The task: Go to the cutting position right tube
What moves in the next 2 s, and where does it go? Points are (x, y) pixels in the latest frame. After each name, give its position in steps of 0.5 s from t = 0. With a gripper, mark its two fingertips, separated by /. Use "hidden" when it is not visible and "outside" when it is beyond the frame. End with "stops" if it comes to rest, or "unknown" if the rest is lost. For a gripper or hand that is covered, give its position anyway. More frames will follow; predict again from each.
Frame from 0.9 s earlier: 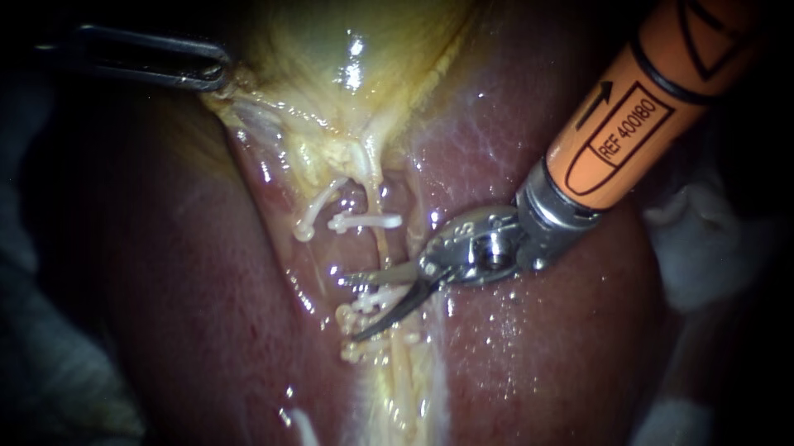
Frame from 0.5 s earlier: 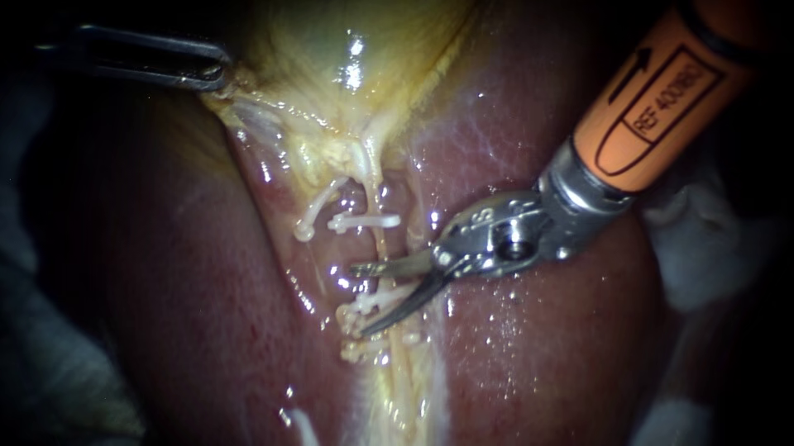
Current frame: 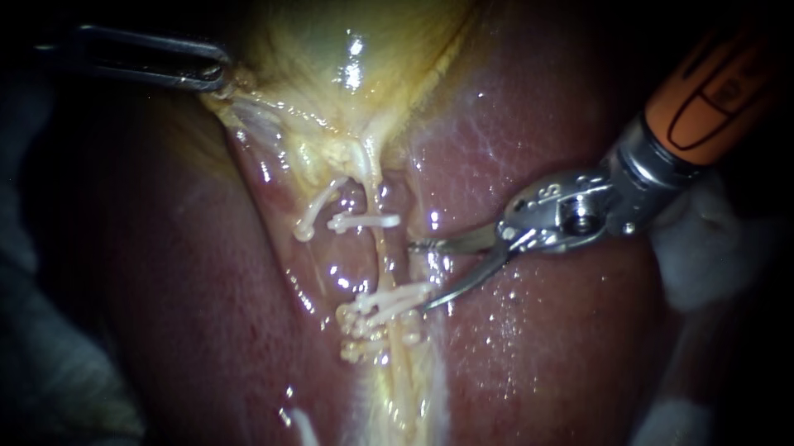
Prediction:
right gripper: (408, 247)/(418, 310) (386, 241)/(396, 300) (365, 235)/(375, 290) (339, 237)/(348, 291) (322, 243)/(332, 297)

